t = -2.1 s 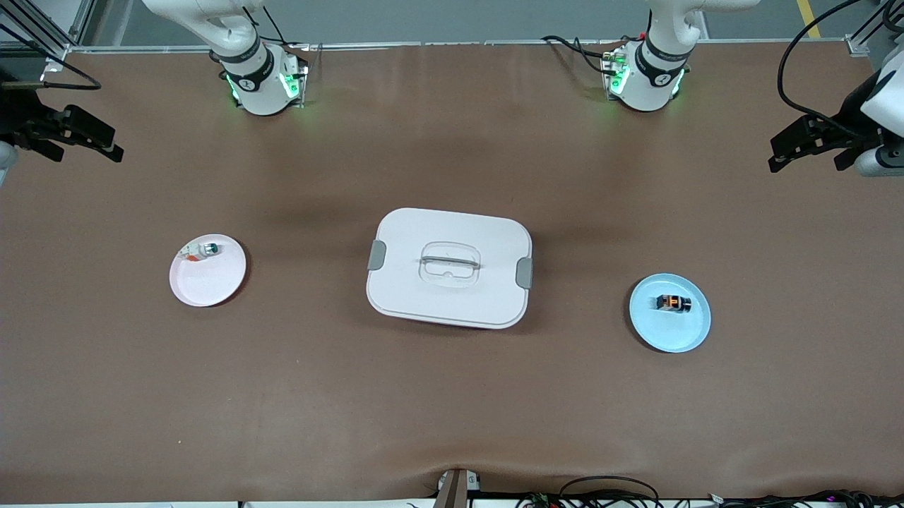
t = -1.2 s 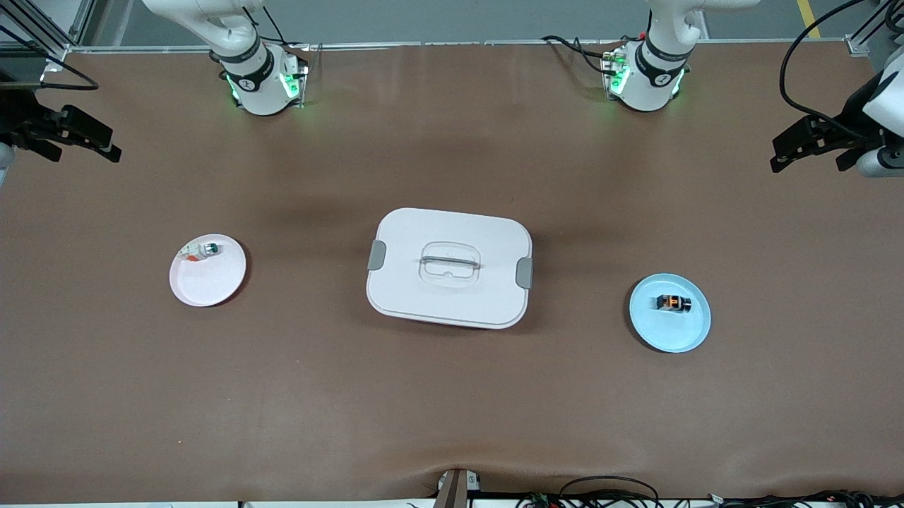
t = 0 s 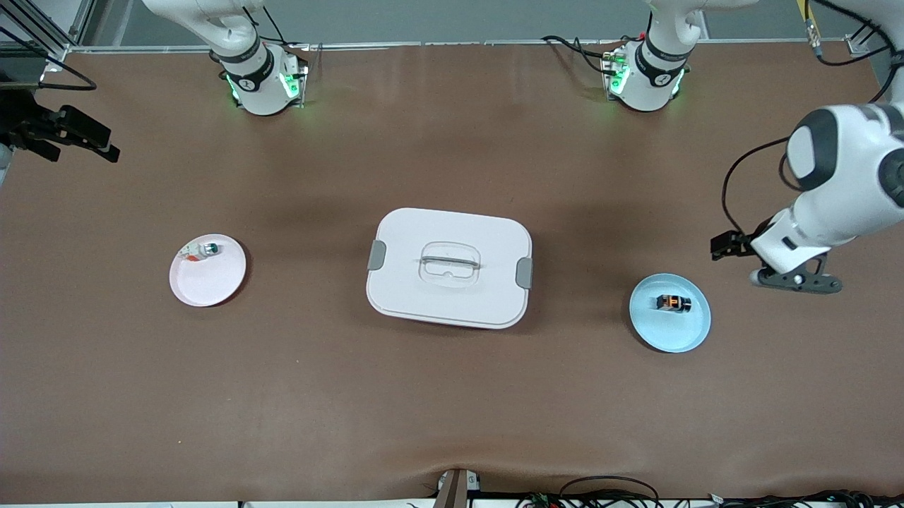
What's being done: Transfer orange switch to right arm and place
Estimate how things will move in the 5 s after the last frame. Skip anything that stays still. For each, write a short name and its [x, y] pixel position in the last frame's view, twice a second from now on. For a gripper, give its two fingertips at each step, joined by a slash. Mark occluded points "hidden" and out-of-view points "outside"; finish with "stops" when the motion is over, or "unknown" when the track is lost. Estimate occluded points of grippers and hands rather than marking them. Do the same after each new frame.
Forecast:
orange and black switch: [674, 303] [674, 303] [674, 303] [674, 303] [674, 303] [674, 303] [671, 302] [673, 280] [623, 244] [565, 206] [484, 203]
robot's left gripper: [716, 257]/[762, 263] [684, 286]/[725, 293] [671, 293]/[710, 301] [657, 300]/[695, 306] [653, 301]/[690, 308] [655, 302]/[684, 307] [657, 305]/[685, 310] [665, 286]/[695, 290] [631, 257]/[664, 255] [555, 211]/[587, 199] [467, 190]/[488, 163]

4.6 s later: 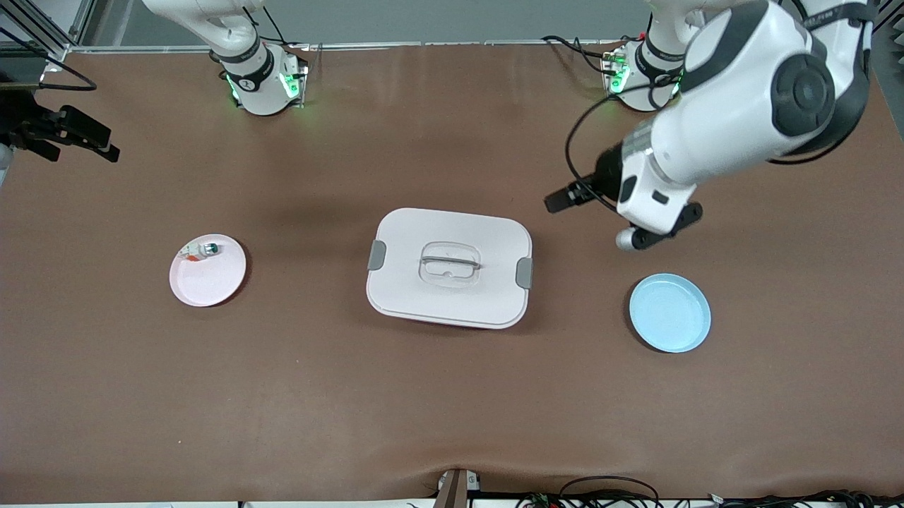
orange and black switch: [558, 202] [474, 203] [391, 205] [380, 212] [383, 211] [385, 209] stops
robot's left gripper: [547, 205]/[578, 191] [456, 191]/[476, 163] [386, 215]/[397, 184] [374, 227]/[379, 194] [378, 218]/[386, 186] [381, 217]/[389, 185] [382, 219]/[390, 187] stops
robot's right gripper: [60, 156]/[115, 157] [46, 157]/[100, 160] [76, 186]/[126, 190] [98, 200]/[146, 204] [178, 218]/[209, 217] [247, 218]/[268, 213] [313, 215]/[333, 206] [345, 212]/[370, 197] [361, 217]/[384, 204] [374, 218]/[398, 209] [378, 220]/[401, 210]

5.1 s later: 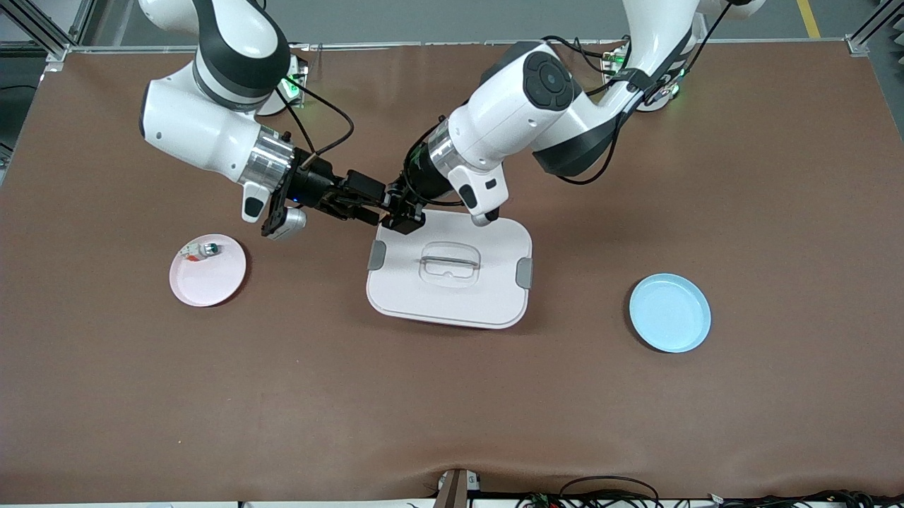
orange and black switch: [391, 213] [389, 215] [387, 217] [385, 219] [335, 229] [265, 244] [207, 254] [199, 258] [200, 266] [203, 271] [206, 273]
robot's left gripper: [386, 224]/[392, 191] [386, 224]/[392, 191] [388, 228]/[395, 190] [406, 240]/[414, 196] [453, 262]/[458, 216] [509, 271]/[524, 229] [608, 263]/[641, 235] [688, 265]/[734, 258] [749, 247]/[800, 237] [761, 234]/[816, 227] [753, 227]/[809, 221]
robot's right gripper: [379, 220]/[402, 210] [390, 220]/[402, 213] [389, 226]/[401, 219] [382, 233]/[395, 225] [332, 239]/[347, 229] [260, 255]/[274, 241] [208, 265]/[218, 248] [195, 270]/[201, 254] [199, 275]/[205, 259] [207, 277]/[212, 261] [211, 284]/[216, 269]

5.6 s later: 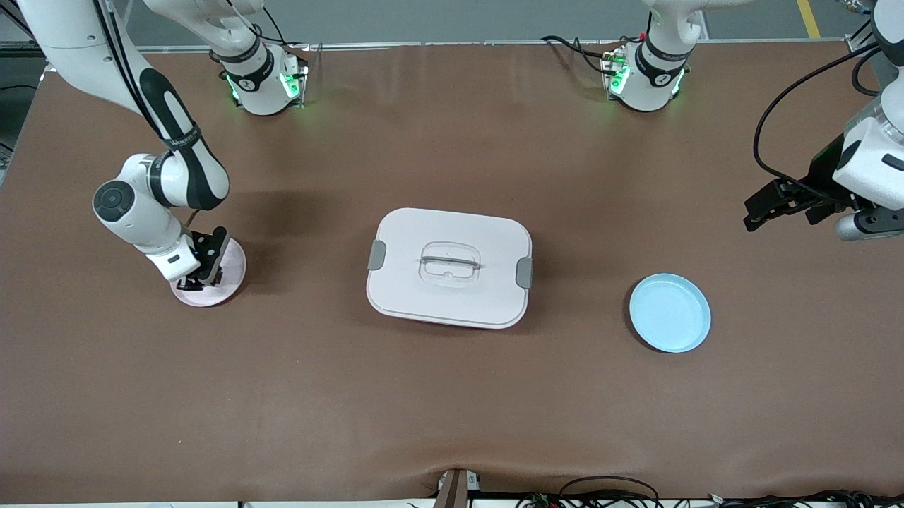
robot's left gripper: [749, 227]/[806, 220] [759, 222]/[817, 215] [768, 211]/[826, 206] [776, 185]/[836, 180] [764, 181]/[822, 177] stops
robot's right gripper: [209, 284]/[214, 270] [211, 284]/[216, 269] [205, 293]/[219, 263] [201, 279]/[226, 250] [188, 255]/[224, 235] [176, 226]/[217, 210] [142, 199]/[187, 190] [119, 179]/[168, 179] [94, 181]/[146, 181] [70, 162]/[126, 163] [67, 159]/[124, 161]

